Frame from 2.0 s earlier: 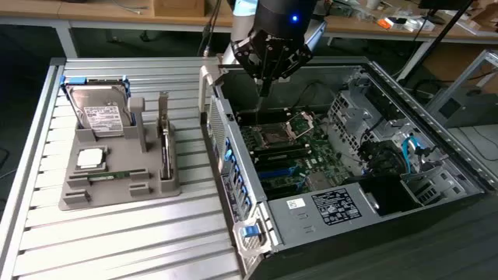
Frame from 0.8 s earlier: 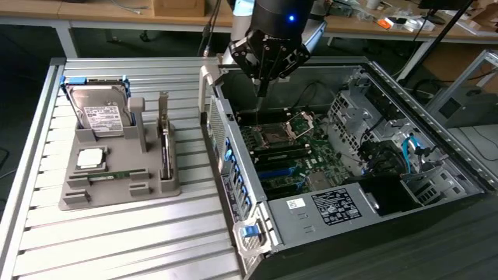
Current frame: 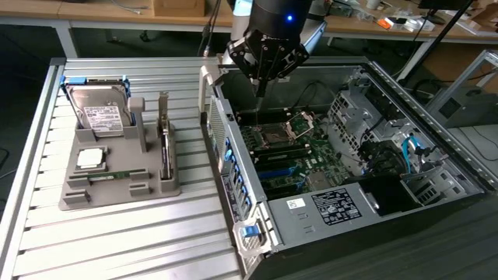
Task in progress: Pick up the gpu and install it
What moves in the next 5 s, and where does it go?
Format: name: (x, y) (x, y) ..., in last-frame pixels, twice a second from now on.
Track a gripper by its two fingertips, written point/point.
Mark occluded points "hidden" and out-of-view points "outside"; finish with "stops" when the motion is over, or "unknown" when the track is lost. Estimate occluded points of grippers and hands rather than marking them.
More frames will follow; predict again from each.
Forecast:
gripper: (258, 92)/(258, 92) (257, 93)/(257, 93) (256, 93)/(256, 93) (255, 93)/(255, 93) (254, 93)/(254, 93) (253, 93)/(253, 93) (252, 93)/(252, 93) (251, 93)/(251, 93) stops

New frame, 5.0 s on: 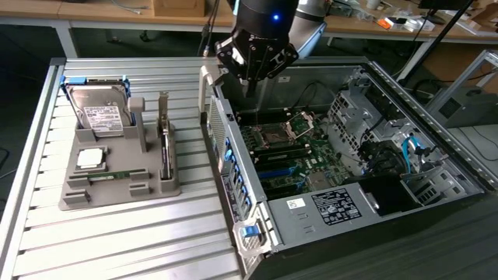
gripper: (248, 93)/(248, 93) (247, 93)/(247, 93) (246, 93)/(245, 93) (244, 93)/(244, 93) (243, 93)/(243, 93) (242, 93)/(242, 93) (241, 93)/(241, 93) (240, 93)/(240, 93) (239, 94)/(239, 94) stops

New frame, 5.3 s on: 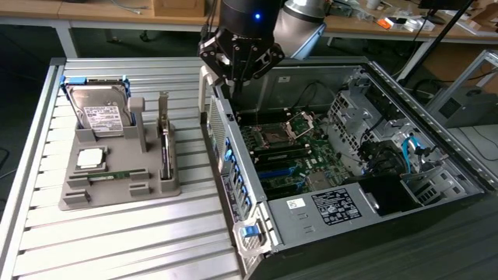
gripper: (235, 94)/(235, 94) (234, 94)/(234, 94) (233, 94)/(233, 94) (232, 94)/(232, 94) (232, 94)/(231, 94) (230, 94)/(229, 94) (228, 94)/(228, 94) (226, 94)/(226, 94) (224, 94)/(224, 94) stops

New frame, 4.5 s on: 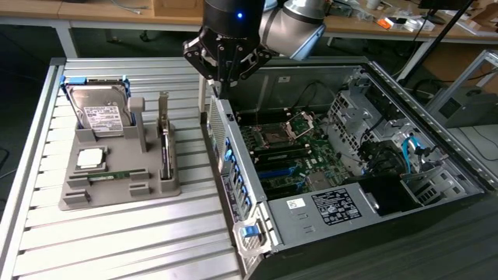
gripper: (223, 94)/(223, 94) (222, 94)/(221, 94) (220, 95)/(220, 95) (219, 95)/(219, 95) (218, 95)/(218, 95) (217, 95)/(216, 95) (216, 95)/(215, 95) (214, 95)/(214, 95) stops

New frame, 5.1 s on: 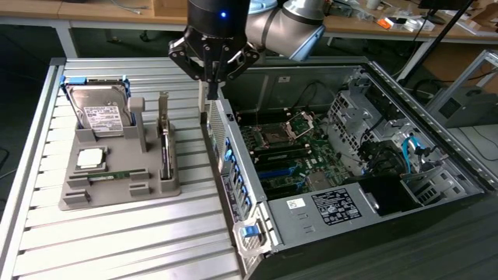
gripper: (212, 95)/(211, 95) (211, 95)/(210, 95) (210, 95)/(209, 95) (209, 95)/(208, 95) (208, 95)/(207, 95) (207, 95)/(206, 95) (206, 95)/(205, 95) (205, 95)/(204, 95) stops

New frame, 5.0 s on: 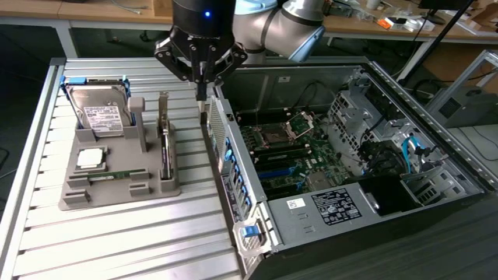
gripper: (201, 96)/(200, 96) (200, 96)/(199, 96) (198, 96)/(198, 96) (197, 96)/(197, 96) (196, 96)/(196, 96) (195, 96)/(195, 96) (194, 96)/(194, 96) (193, 96)/(193, 96) stops

